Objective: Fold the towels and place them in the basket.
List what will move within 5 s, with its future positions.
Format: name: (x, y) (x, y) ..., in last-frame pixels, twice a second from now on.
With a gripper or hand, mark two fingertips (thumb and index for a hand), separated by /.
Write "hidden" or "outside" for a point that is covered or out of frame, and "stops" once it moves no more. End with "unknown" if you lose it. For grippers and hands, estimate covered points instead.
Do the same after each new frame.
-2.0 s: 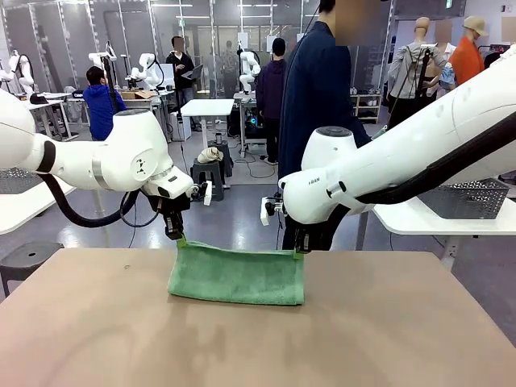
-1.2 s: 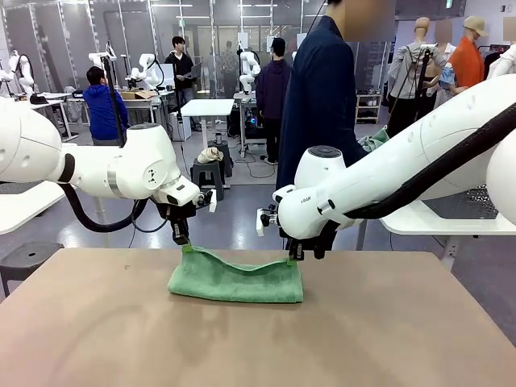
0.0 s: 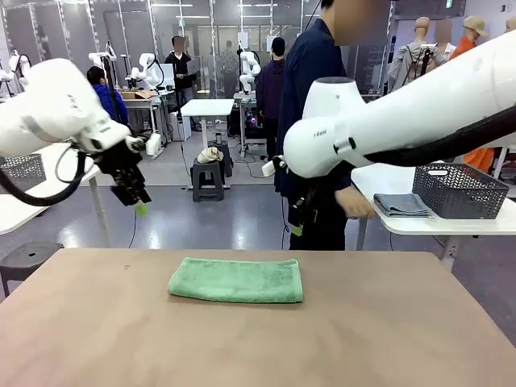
green towel: (236, 281) (236, 281) (236, 281) (236, 281) (236, 281) (236, 281) (236, 281) (237, 281) (238, 281) (250, 282) (271, 283)
blue-gray towel: hidden hidden hidden (363, 151) (363, 151) (364, 147) (367, 132) (350, 146) (347, 149) hidden hidden
hand on the left: (373, 211)/(367, 219) (347, 210)/(339, 216) outside outside (356, 157)/(362, 160) outside (358, 151)/(353, 160) (357, 127)/(357, 134) (360, 120)/(360, 127) (355, 143)/(353, 151) (369, 142)/(367, 151)
hand on the right: outside outside outside outside outside (358, 138)/(366, 135) (360, 108)/(366, 105) (345, 111)/(350, 112) (345, 113)/(351, 113) outside outside
robot's left gripper: (144, 214)/(149, 202) (107, 226)/(116, 213) (102, 234)/(112, 222) stops
robot's right gripper: (311, 221)/(297, 232) (305, 234)/(284, 240) (307, 233)/(286, 238) (320, 255)/(295, 255) (321, 277)/(297, 276) (311, 277)/(289, 275) (308, 280)/(286, 277) (302, 283)/(290, 281) (294, 281)/(293, 281) (300, 280)/(298, 280) (324, 275)/(322, 275)

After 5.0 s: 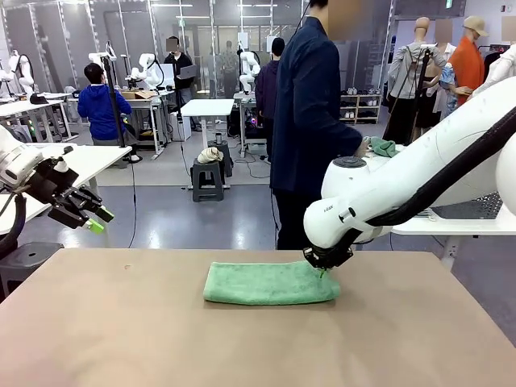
green towel: (271, 283) (264, 279) (250, 278) (242, 281) (236, 281) stops
hand on the left: (369, 142)/(367, 151) (422, 94)/(428, 99) outside outside outside outside outside outside outside (321, 217)/(312, 223) (327, 215)/(319, 222)
robot's right gripper: (324, 275)/(322, 275) (308, 248)/(306, 249) (266, 242)/(264, 243) (237, 260)/(235, 260) (224, 260)/(222, 260) (221, 260)/(213, 261) (228, 259)/(203, 259) (243, 245)/(214, 244) (280, 251)/(250, 249) stops

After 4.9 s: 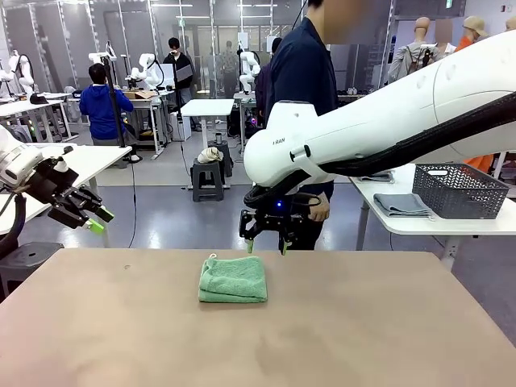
hand on the left: (327, 215)/(319, 222) outside outside outside outside outside outside outside outside outside (359, 238)/(346, 239)
robot's right gripper: (281, 253)/(250, 250) (281, 253)/(250, 250) (274, 263)/(244, 259) (278, 276)/(249, 271) (277, 280)/(250, 274) (277, 281)/(250, 276) (272, 284)/(249, 279) (262, 284)/(255, 282) (257, 283)/(256, 283) (258, 283)/(256, 283) (262, 281)/(259, 281)

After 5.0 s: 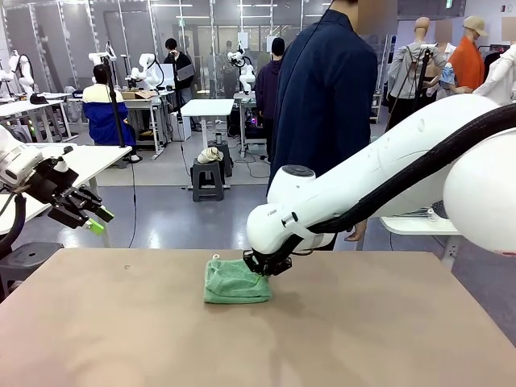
green towel: (237, 281) (303, 279) (369, 276) (397, 277) stops
green towel: hidden hidden (387, 148) (387, 148) (391, 144) (392, 137) (375, 148) (342, 161) (295, 177) (255, 193) (248, 207)
hand on the left: (359, 238)/(346, 239) (355, 219)/(342, 223) (351, 200)/(339, 206) (344, 189)/(333, 194) (338, 195)/(326, 200) (360, 176)/(351, 183) (375, 137)/(371, 147) (349, 131)/(346, 140) (297, 145)/(293, 153) (249, 159)/(244, 167) (219, 175)/(215, 184)
hand on the right: outside outside (354, 136)/(360, 135) (369, 137)/(376, 135) (379, 134)/(385, 132) (387, 121)/(392, 115) (377, 124)/(383, 121) (350, 134)/(356, 133) (308, 145)/(312, 149) (273, 159)/(276, 166) (274, 181)/(276, 187)
robot's right gripper: (262, 281)/(259, 281) (320, 277)/(318, 277) (399, 275)/(396, 275) (424, 275)/(418, 274) (435, 267)/(412, 266) (460, 209)/(429, 210) (474, 155)/(428, 153) stops

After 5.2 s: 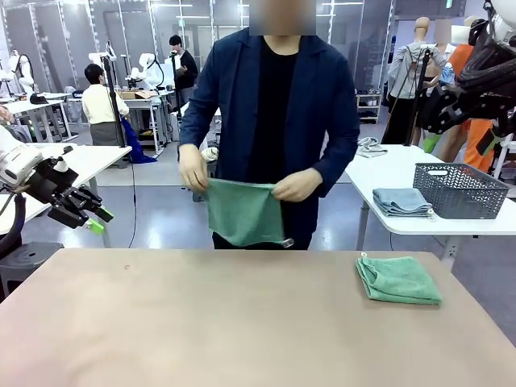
green towel: (245, 212) (218, 216) (228, 316) (230, 326) (230, 321) stops
hand on the left: (206, 181)/(204, 190) (177, 129)/(174, 143) (191, 253)/(188, 263) (192, 270)/(189, 278) (209, 253)/(205, 262) (239, 232)/(234, 242) (260, 229)/(256, 238) (285, 218)/(282, 227) outside outside outside
hand on the right: (274, 190)/(276, 196) (291, 129)/(288, 142) (288, 259)/(291, 269) (287, 279)/(291, 287) (294, 257)/(298, 265) (309, 224)/(313, 234) (310, 199)/(315, 206) (300, 196)/(306, 203) outside outside outside
robot's left gripper: (102, 232)/(112, 220) (102, 232)/(112, 220) (102, 232)/(112, 220) (102, 232)/(112, 220) (102, 232)/(112, 220) (102, 232)/(112, 220) (102, 232)/(112, 220) (116, 217)/(126, 204) (160, 232)/(171, 217) (150, 255)/(169, 231) (136, 269)/(154, 244)
robot's right gripper: (474, 154)/(426, 150) (474, 154)/(426, 150) (474, 154)/(426, 150) (474, 154)/(426, 150) (474, 154)/(426, 150) (474, 154)/(426, 150) (474, 154)/(426, 150) (420, 146)/(378, 147) (306, 196)/(279, 207) (312, 246)/(298, 266) (308, 254)/(308, 282)

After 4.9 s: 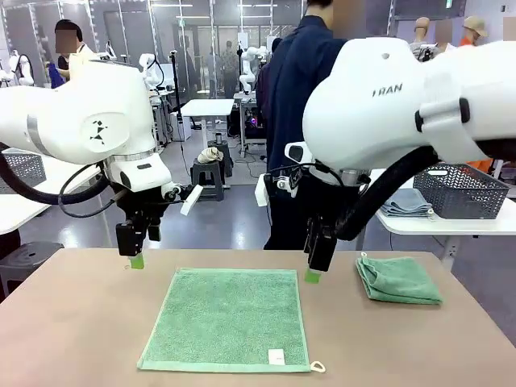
light gray towel: hidden hidden hidden hidden hidden hidden hidden (409, 131) (398, 147) (387, 162) (382, 171)
hand on the left: outside outside outside outside outside outside outside (421, 111)/(422, 120) (408, 132)/(407, 140) (395, 153)/(391, 161) (394, 165)/(389, 173)
robot's left gripper: (139, 266)/(157, 241) (131, 269)/(149, 244) (132, 271)/(151, 246) (135, 292)/(148, 262) (136, 343)/(149, 307) (131, 370)/(146, 330) (135, 375)/(151, 335) (137, 376)/(152, 336) (137, 378)/(152, 338) outside/(156, 352) outside/(157, 350)
robot's right gripper: (309, 254)/(309, 281) (307, 255)/(307, 284) (307, 254)/(308, 284) (309, 277)/(308, 312) (307, 308)/(305, 346) (306, 336)/(304, 377) (302, 346)/outside (301, 348)/outside (304, 349)/outside (307, 351)/outside (305, 354)/outside

